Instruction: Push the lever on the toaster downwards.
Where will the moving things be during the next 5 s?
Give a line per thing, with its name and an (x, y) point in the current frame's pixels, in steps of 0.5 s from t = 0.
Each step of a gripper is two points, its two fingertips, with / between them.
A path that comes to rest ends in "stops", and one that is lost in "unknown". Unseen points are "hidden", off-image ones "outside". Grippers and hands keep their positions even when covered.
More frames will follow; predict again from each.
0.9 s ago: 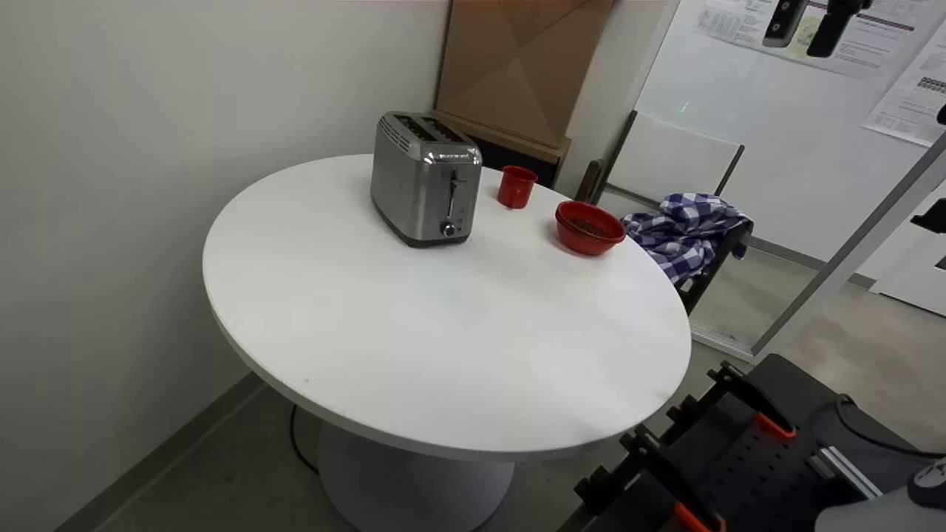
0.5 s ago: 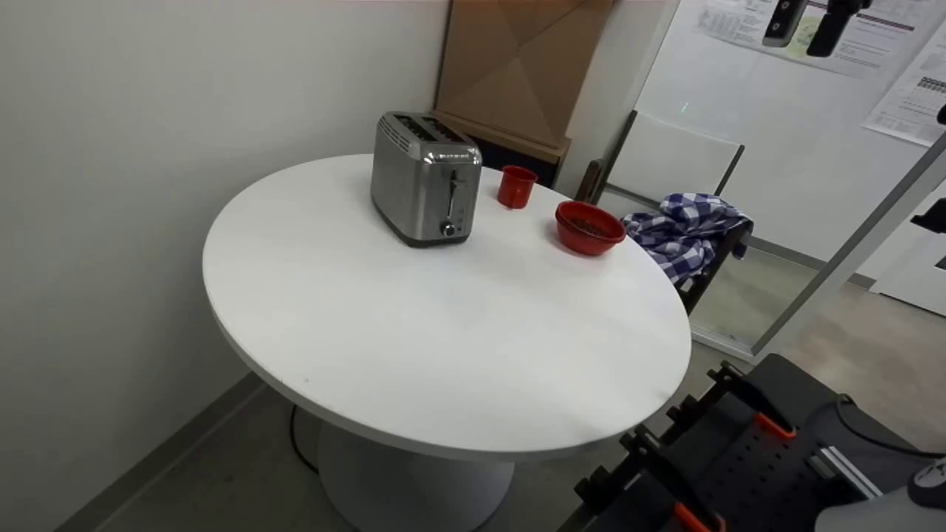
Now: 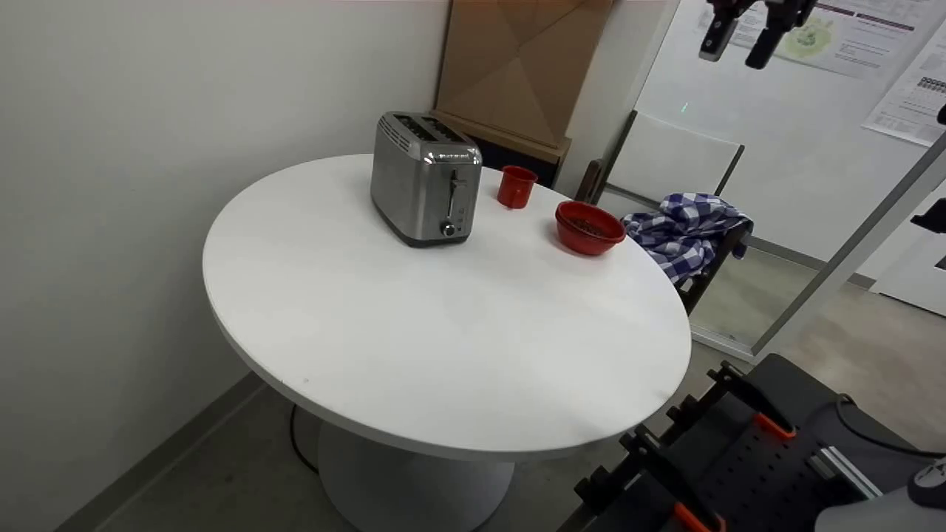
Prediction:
toaster lever: (458, 180) (458, 180) (458, 180) (458, 180) (458, 180) (458, 180) (457, 184) (455, 200) (453, 213) stops
black robot gripper: (708, 58)/(754, 66) (587, 65)/(635, 82) (518, 93)/(554, 103) (490, 127)/(498, 131) (475, 147)/(482, 151) (460, 168)/(466, 171) (453, 179)/(459, 182) (450, 195)/(456, 198) (452, 209)/(458, 212) (452, 212)/(458, 215) (451, 210)/(477, 209)

